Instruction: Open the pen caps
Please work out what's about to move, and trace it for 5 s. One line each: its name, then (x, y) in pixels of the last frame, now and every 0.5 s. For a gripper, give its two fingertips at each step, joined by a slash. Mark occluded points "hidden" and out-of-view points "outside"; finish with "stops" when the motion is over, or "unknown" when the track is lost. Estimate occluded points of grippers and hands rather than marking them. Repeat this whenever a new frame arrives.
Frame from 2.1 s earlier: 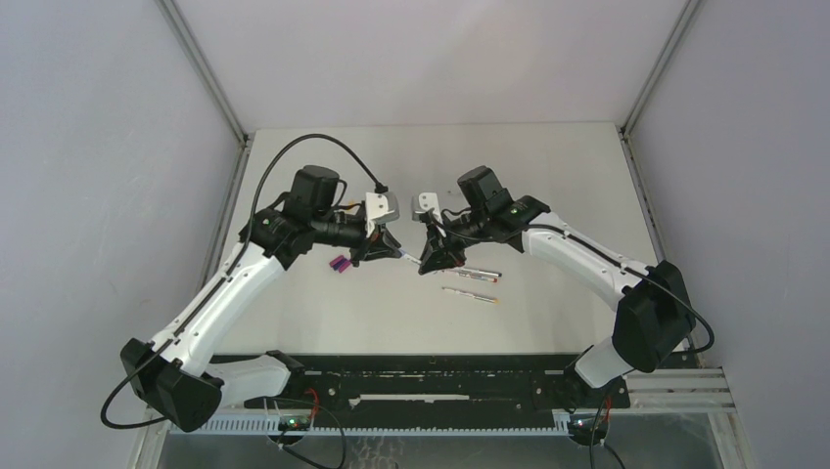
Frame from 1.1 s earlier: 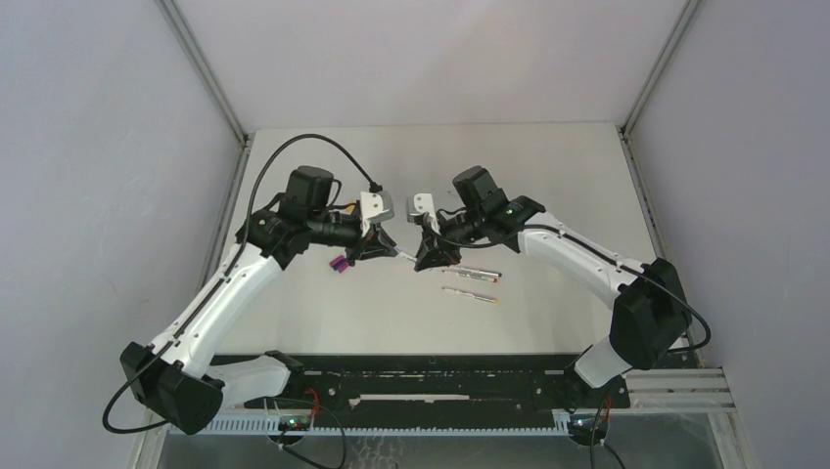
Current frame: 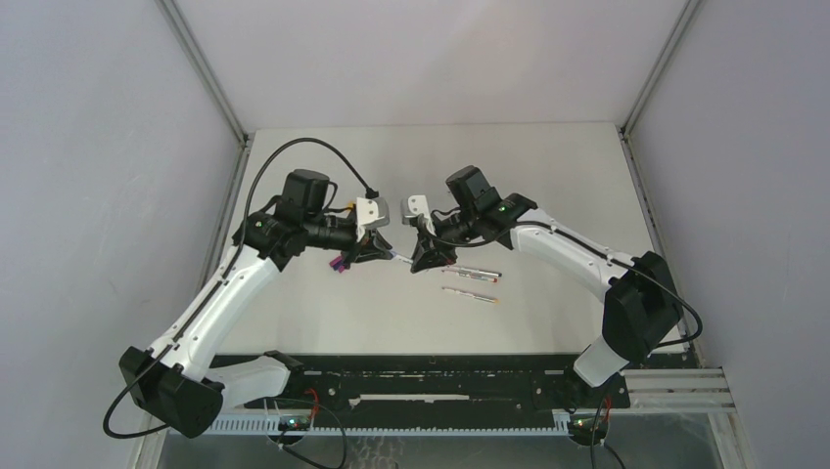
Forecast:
white pen body with blue tip: (411, 262) (411, 253) (409, 254) (408, 256) (428, 252) (455, 249) hidden hidden hidden (472, 192) (471, 191)
light blue pen cap: (392, 253) (391, 246) (389, 246) (387, 248) (383, 243) (372, 238) (357, 237) (341, 236) stops
robot's left gripper: (392, 253)/(392, 253) (392, 247)/(392, 247) (391, 245)/(391, 245) (389, 251)/(389, 251) (381, 238)/(381, 238) (380, 237)/(380, 237) (362, 223)/(362, 223) (341, 234)/(341, 234) stops
robot's right gripper: (413, 266)/(413, 264) (414, 258)/(414, 256) (413, 257)/(413, 255) (412, 263)/(412, 262) (423, 251)/(423, 250) (461, 259)/(461, 258) (475, 248)/(475, 246) (488, 227)/(489, 226) (483, 194)/(483, 193) (480, 196)/(480, 194) (480, 188)/(480, 187)

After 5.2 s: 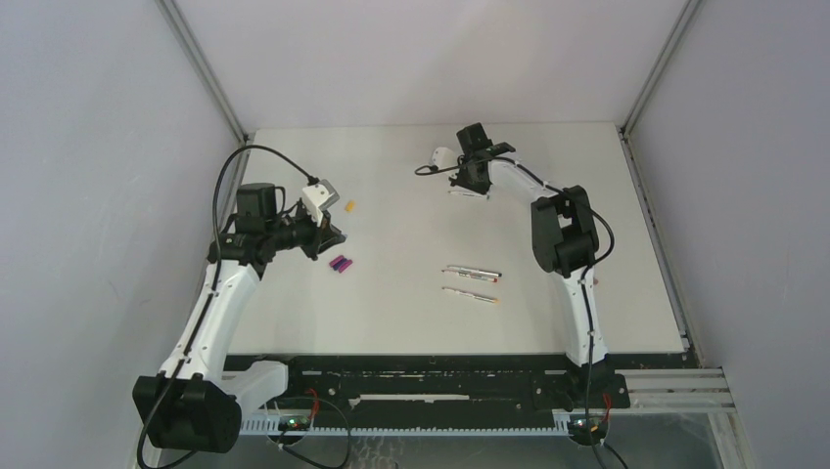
robot's left gripper: (344, 236)/(344, 236) (344, 237)/(344, 237) (345, 237)/(345, 237) (345, 237)/(345, 237) (344, 237)/(344, 237) (344, 237)/(344, 237) (344, 236)/(344, 236) (341, 232)/(341, 232) (333, 209)/(333, 209) (341, 185)/(341, 185) (348, 194)/(348, 194)
robot's right gripper: (479, 188)/(480, 186) (479, 189)/(480, 187) (479, 194)/(480, 191) (479, 195)/(480, 191) (480, 196)/(482, 192) (480, 193)/(481, 188) (479, 182)/(482, 175) (464, 218)/(478, 192) (470, 236)/(488, 206) (470, 241)/(488, 210) (470, 247)/(486, 216)

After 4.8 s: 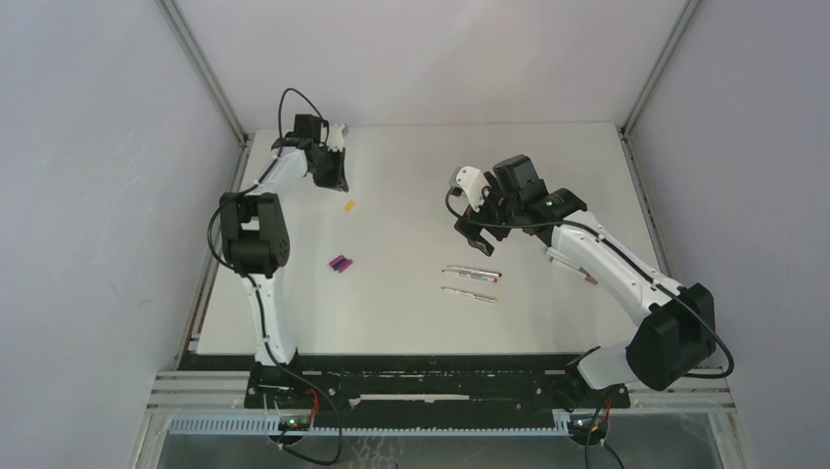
robot's left gripper: (347, 189)/(347, 189) (347, 197)/(347, 197) (345, 199)/(349, 199) (344, 200)/(349, 199) (344, 198)/(345, 198) (336, 201)/(340, 200) (330, 204)/(342, 200) (308, 180)/(332, 177) (271, 184)/(308, 187) (257, 195)/(297, 199) (276, 211)/(314, 222)
robot's right gripper: (470, 243)/(486, 212) (469, 248)/(485, 217) (469, 249)/(484, 217) (469, 250)/(483, 218) (469, 250)/(484, 219) (468, 252)/(483, 220) (468, 253)/(482, 221) (472, 252)/(488, 217) (492, 232)/(515, 199) (526, 234)/(553, 205) (552, 258)/(569, 238)

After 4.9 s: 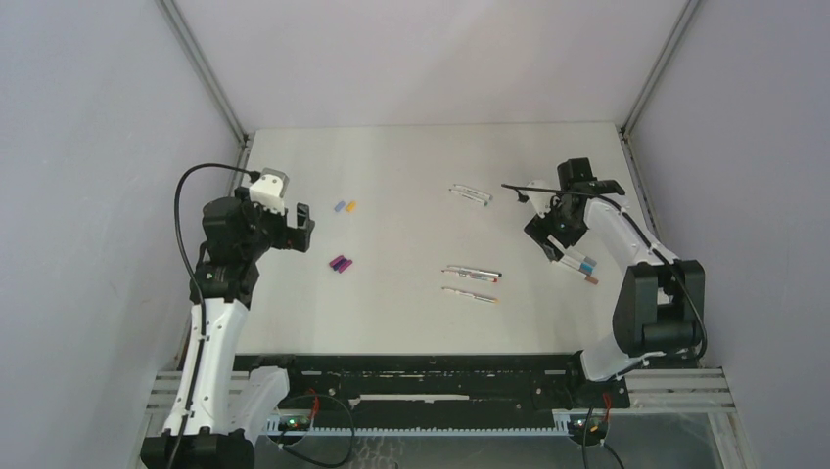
white pen body with brown tip: (568, 268) (568, 267) (568, 267) (568, 267) (568, 267) (567, 268) (562, 271) (534, 232) (491, 194) (469, 180) (469, 177)
brown pen cap: (591, 280) (591, 280) (591, 280) (591, 280) (590, 282) (589, 284) (583, 287) (546, 250) (491, 219) (460, 206) (455, 201)
robot's left gripper: (275, 211)/(313, 221) (287, 213)/(322, 227) (290, 214)/(324, 228) (290, 214)/(325, 228) (290, 214)/(325, 228) (290, 214)/(325, 228) (291, 214)/(325, 228) (296, 215)/(329, 230) (322, 191)/(355, 211) (373, 168)/(406, 191) (407, 181)/(437, 209)
robot's right gripper: (551, 257)/(569, 236) (556, 267)/(564, 258) (560, 267)/(566, 260) (561, 265)/(565, 260) (561, 270)/(565, 265) (561, 269)/(565, 265) (557, 270)/(557, 269) (526, 226)/(527, 225) (484, 186)/(485, 186) (466, 171)/(467, 171) (475, 170)/(475, 171)

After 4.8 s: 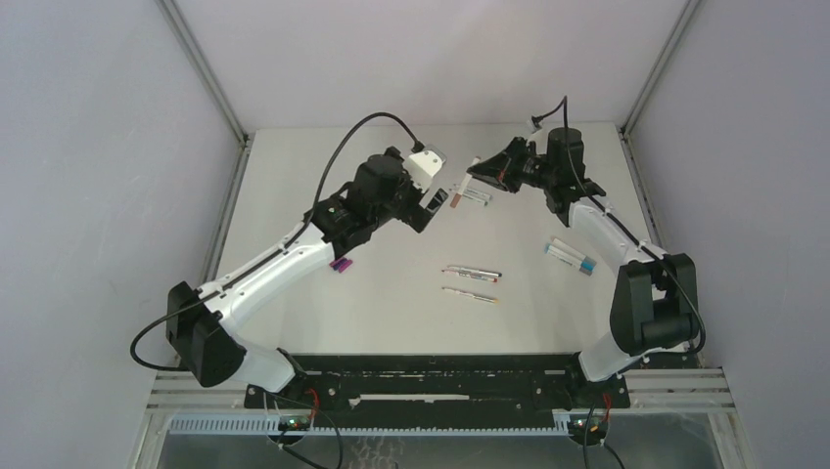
white pen body with brown tip: (467, 178) (474, 175) hidden hidden hidden hidden hidden (424, 258) hidden hidden hidden
brown pen cap: (455, 201) hidden hidden hidden hidden hidden hidden (402, 257) hidden hidden hidden
robot's left gripper: (402, 178)/(432, 205) (427, 189)/(453, 220) (429, 189)/(450, 213) (437, 198)/(445, 207) (437, 197)/(437, 197) (414, 183)/(414, 183) (394, 225)/(394, 225) (403, 263)/(403, 263) stops
robot's right gripper: (471, 171)/(471, 172) (473, 171)/(474, 172) (465, 178)/(465, 179) (459, 181)/(459, 181) (458, 176)/(463, 187) (489, 177)/(509, 176) (458, 230)/(471, 191) (436, 277)/(430, 242) (426, 264)/(424, 250) (426, 258)/(426, 256) (427, 256)/(427, 254)

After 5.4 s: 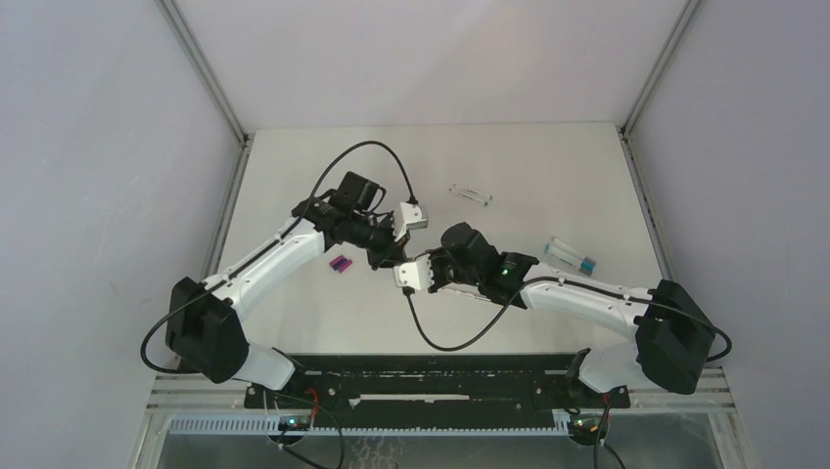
brown pen cap: (406, 260) (406, 258) (408, 254) (407, 250) (391, 246) (374, 231) hidden hidden hidden hidden hidden
robot's left gripper: (407, 266)/(407, 266) (407, 264)/(407, 264) (407, 257)/(407, 257) (405, 254)/(405, 254) (392, 249)/(392, 249) (377, 239)/(377, 239) (365, 223)/(365, 223) stops
robot's right gripper: (428, 255)/(428, 253) (429, 254)/(428, 252) (429, 247)/(429, 245) (428, 242)/(427, 241) (451, 239)/(451, 237) (468, 245)/(467, 243) (473, 227)/(473, 225) (484, 173)/(485, 172) (481, 185)/(482, 183) (480, 179)/(481, 178) (478, 186)/(480, 184)

